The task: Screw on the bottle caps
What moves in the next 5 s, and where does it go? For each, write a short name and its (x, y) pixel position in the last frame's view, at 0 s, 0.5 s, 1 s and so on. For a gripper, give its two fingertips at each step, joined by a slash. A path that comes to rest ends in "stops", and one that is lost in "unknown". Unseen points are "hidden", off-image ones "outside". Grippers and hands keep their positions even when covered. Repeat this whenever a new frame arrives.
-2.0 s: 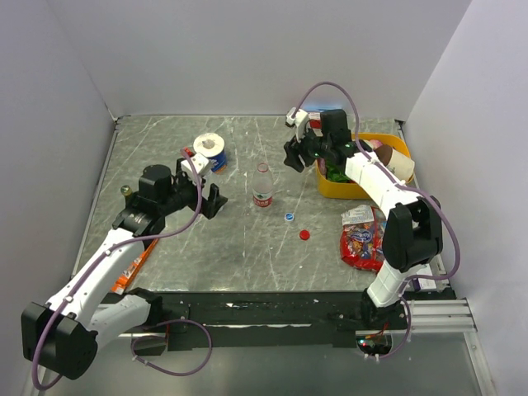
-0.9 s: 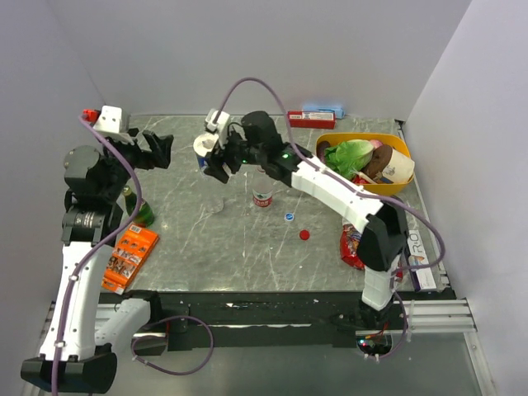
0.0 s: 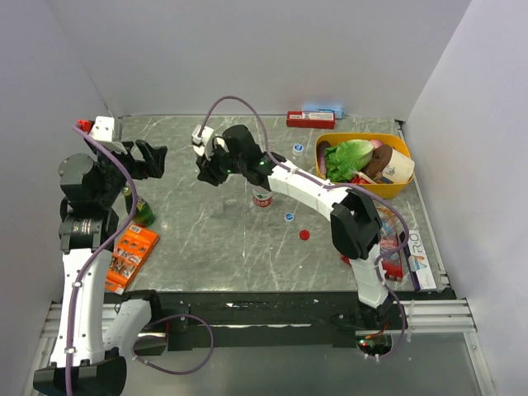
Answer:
clear unlabelled plastic bottle: (214, 194) (221, 187) (220, 181) (218, 176) (218, 176) (219, 180) (220, 189) (215, 215) stops
robot's left gripper: (133, 143)/(165, 147) (166, 153)/(189, 174) (212, 185)/(220, 211) (227, 187)/(233, 213) (232, 192)/(235, 216) (234, 196)/(235, 213) (223, 200)/(226, 218) (216, 223)/(220, 241) stops
robot's right gripper: (198, 177)/(202, 170) (211, 173)/(214, 163) (219, 168)/(221, 157) (212, 167)/(213, 158) (209, 163)/(210, 154) (210, 165)/(211, 155) (256, 166)/(261, 148) (296, 223)/(295, 207) (298, 226)/(291, 214) (292, 217)/(283, 207) (295, 223)/(286, 214)

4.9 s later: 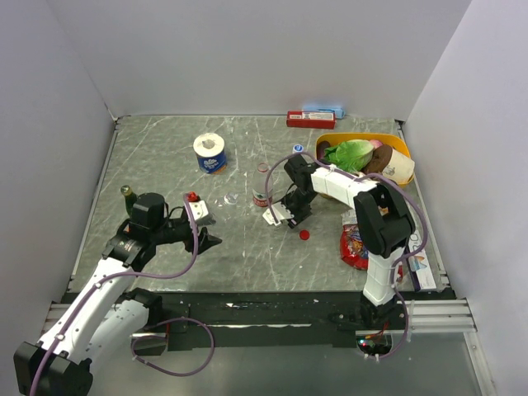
clear unlabelled plastic bottle: (215, 219) (216, 218) (216, 217) (216, 217) (221, 225) (236, 242) (243, 248) (243, 245) (243, 242) (241, 236) (241, 230)
blue and white bottle cap: hidden hidden hidden hidden hidden (281, 229) (276, 231) (268, 234) hidden (257, 215) (254, 209)
robot's left gripper: (215, 223)/(222, 240) (215, 223)/(222, 239) (216, 222)/(222, 238) (216, 221)/(222, 238) (219, 226)/(224, 243) (239, 243)/(237, 262) (247, 239)/(245, 258) (249, 239)/(248, 258) (248, 240)/(249, 259) (247, 230)/(250, 248) (243, 223)/(251, 239)
robot's right gripper: (295, 222)/(286, 213) (294, 221)/(287, 213) (292, 221)/(286, 214) (291, 222)/(286, 216) (298, 225)/(293, 218) (290, 219)/(285, 210) (282, 243)/(275, 235) (273, 237)/(267, 228) (271, 236)/(265, 228) (265, 222)/(260, 212) (258, 215)/(256, 205)

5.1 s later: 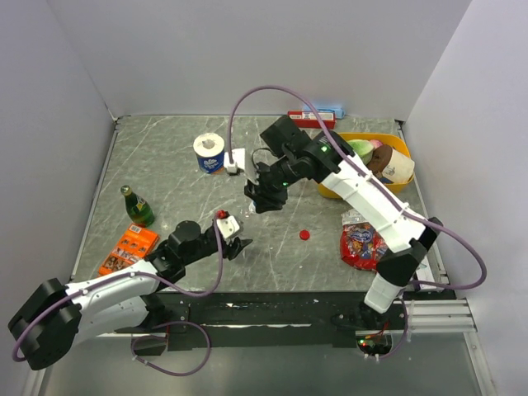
clear unlabelled plastic bottle: (242, 229) (243, 230) (244, 233) (249, 243) (250, 245) (250, 245) (250, 243) (246, 234) (240, 225) (240, 226) (243, 235)
blue and white bottle cap: (252, 206) (254, 209) (258, 213) (270, 231) (271, 235) (270, 235) hidden hidden (253, 203) (254, 206) (262, 220)
robot's left gripper: (242, 223)/(252, 238) (242, 220)/(253, 234) (245, 224)/(254, 240) (255, 236)/(257, 255) (256, 238)/(257, 257) (255, 237)/(257, 256) (254, 236)/(255, 255) (246, 232)/(251, 249) (235, 222)/(245, 236) (232, 222)/(243, 235) (243, 221)/(252, 235)
robot's right gripper: (257, 211)/(257, 203) (249, 206)/(254, 192) (287, 221)/(286, 197) (281, 218)/(266, 196) (281, 235)/(262, 221) (279, 238)/(265, 229) (277, 238)/(268, 232) (268, 226)/(262, 219) (253, 202)/(253, 195) (252, 200)/(255, 196) (280, 172)/(285, 160)

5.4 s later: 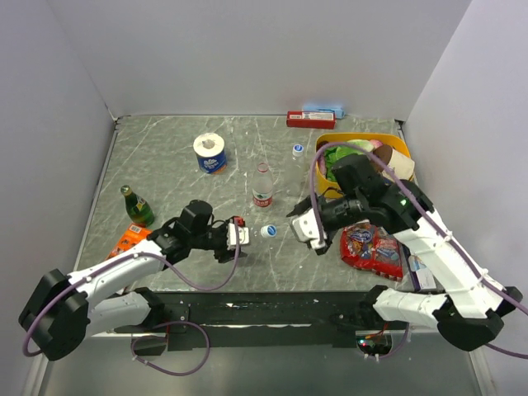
clear unlabelled plastic bottle: (246, 242) (248, 243) (248, 243) (247, 215) (247, 205) (242, 233) (242, 238) (243, 238) (243, 236) (243, 227) (249, 209)
blue and white bottle cap: (268, 231) (272, 237) (271, 237) hidden hidden (262, 228) (264, 230) (264, 231) (263, 229) (253, 209) hidden
robot's left gripper: (246, 237)/(247, 255) (251, 238)/(249, 256) (251, 238)/(248, 256) (240, 215)/(248, 230) (232, 202)/(245, 213) (242, 236)/(241, 253) (245, 240)/(241, 257) (246, 242)/(240, 258) (246, 242)/(241, 258) (243, 224)/(249, 240) (242, 213)/(255, 223)
robot's right gripper: (297, 238)/(286, 217) (282, 243)/(268, 230) (277, 242)/(269, 236) (259, 210)/(256, 201) (251, 178)/(258, 172) (282, 228)/(274, 208) (278, 238)/(265, 224) (273, 240)/(260, 228) (267, 236)/(260, 230) (254, 214)/(252, 205) (253, 193)/(258, 188)

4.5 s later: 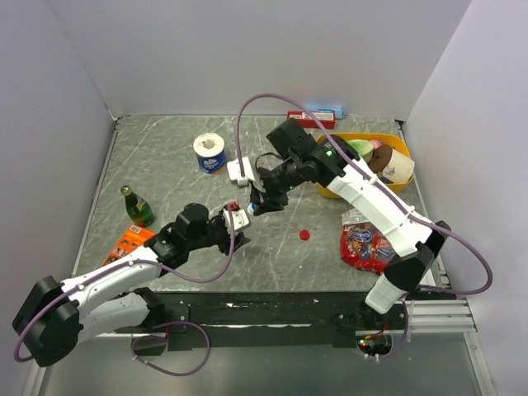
clear unlabelled plastic bottle: (243, 227) (249, 207) (243, 204) (247, 223) (248, 233) (248, 233) (250, 217) (282, 214) (298, 198) (302, 195) (303, 197)
blue and white bottle cap: (252, 208) hidden (243, 178) (259, 206) (265, 222) (264, 221) (257, 197) (283, 197) hidden hidden hidden
robot's left gripper: (243, 223)/(250, 239) (242, 212)/(255, 222) (240, 208)/(254, 218) (256, 224)/(257, 242) (256, 231)/(254, 248) (255, 231)/(254, 248) (251, 209)/(260, 224) (247, 212)/(262, 238) (240, 221)/(252, 246) stops
robot's right gripper: (254, 213)/(252, 204) (252, 192)/(258, 187) (258, 171)/(266, 161) (263, 214)/(255, 190) (271, 229)/(262, 213) (263, 227)/(259, 219) (255, 204)/(255, 195) (275, 203)/(276, 194) (299, 185)/(302, 177) (297, 180)/(301, 173) (297, 179)/(303, 171)

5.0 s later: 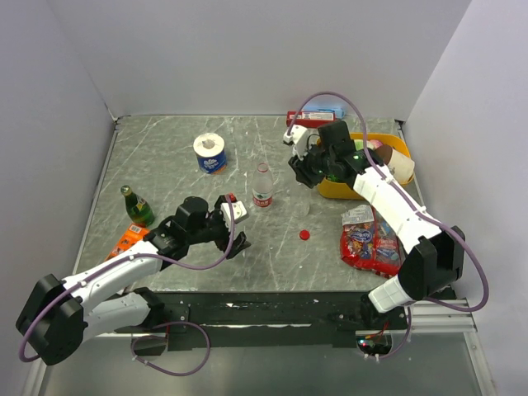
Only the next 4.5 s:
clear bottle with red label: (262, 187) (262, 187) (262, 187) (262, 187) (263, 188) (264, 189) (258, 197) (250, 205) (250, 207) (247, 218)
robot's left gripper: (238, 219)/(250, 244) (240, 220)/(251, 245) (240, 220)/(251, 246) (233, 215)/(245, 239) (228, 213)/(241, 237) (230, 209)/(243, 233) (239, 198)/(252, 223) (250, 202)/(261, 228) (257, 211)/(261, 227) (252, 221)/(254, 232)
robot's right gripper: (298, 179)/(304, 171) (302, 180)/(310, 170) (301, 159)/(313, 144) (263, 173)/(274, 154) (255, 173)/(262, 159) (258, 170)/(261, 164) (256, 180)/(258, 172) (251, 185)/(252, 176) (251, 187)/(251, 178) (284, 189)/(284, 167)

